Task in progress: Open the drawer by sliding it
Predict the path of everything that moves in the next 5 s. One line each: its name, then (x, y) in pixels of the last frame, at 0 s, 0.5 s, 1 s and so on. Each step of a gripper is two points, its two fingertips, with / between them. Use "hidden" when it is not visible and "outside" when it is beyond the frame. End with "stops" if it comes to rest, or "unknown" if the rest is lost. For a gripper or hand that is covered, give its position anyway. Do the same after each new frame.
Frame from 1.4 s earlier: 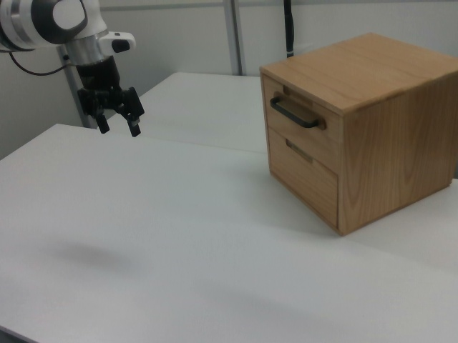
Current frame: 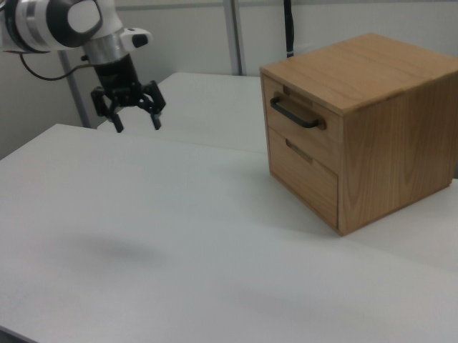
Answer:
wooden drawer with black handle: (302, 123) (302, 123) (302, 123) (302, 123) (302, 123) (302, 123) (302, 123) (302, 123) (302, 123) (298, 127) (286, 133)
gripper: (158, 129)/(123, 132) (205, 111)/(171, 126) (244, 101)/(216, 125) (293, 111)/(271, 140) (302, 112)/(285, 140) (295, 96)/(283, 122) (293, 105)/(287, 117) (293, 109)/(288, 120) (292, 112)/(289, 118) (289, 113)/(285, 120) (253, 125)/(250, 131)

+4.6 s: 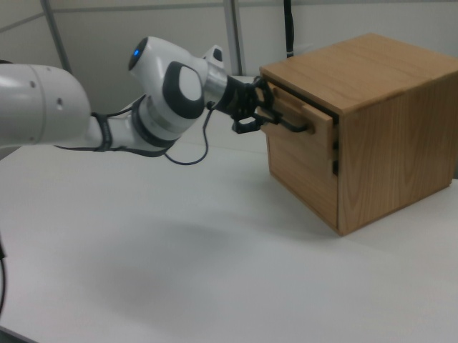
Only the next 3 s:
wooden drawer with black handle: (296, 129) (282, 135) (278, 137) stops
gripper: (281, 115)/(278, 122) (245, 127)/(242, 134) (235, 131)/(232, 137) (222, 118)/(206, 139) (171, 118)/(141, 133) (139, 125)/(107, 128) (146, 139)/(114, 137)

